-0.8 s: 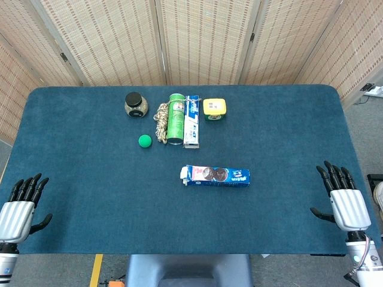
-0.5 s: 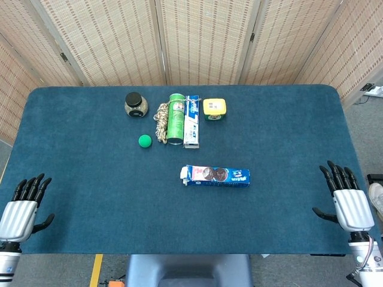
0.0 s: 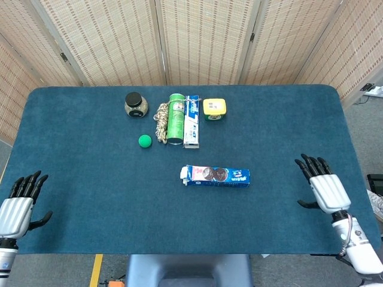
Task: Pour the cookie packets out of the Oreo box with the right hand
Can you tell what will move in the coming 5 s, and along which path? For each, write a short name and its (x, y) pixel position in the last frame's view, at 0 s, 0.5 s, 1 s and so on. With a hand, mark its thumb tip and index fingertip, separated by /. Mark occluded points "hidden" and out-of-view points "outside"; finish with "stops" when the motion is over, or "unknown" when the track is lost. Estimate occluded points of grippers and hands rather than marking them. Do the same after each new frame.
blue Oreo box: (215, 176) (215, 176) (215, 176) (216, 176) (217, 174) (226, 169) (247, 165) (265, 158) (245, 167) (223, 179) (214, 184)
left robot hand: (51, 212)/(47, 175) (46, 210)/(40, 173) (42, 208)/(35, 171) (38, 204)/(35, 171) (33, 200)/(36, 171) (35, 200)/(38, 172) stops
right robot hand: (298, 202)/(296, 160) (273, 194)/(268, 162) (254, 190)/(249, 165) (247, 189)/(243, 167) (246, 185)/(243, 166) (253, 179)/(249, 160) (269, 173)/(265, 152) (287, 168)/(284, 146) (272, 178)/(270, 155) (251, 190)/(250, 169) (249, 193)/(243, 158)

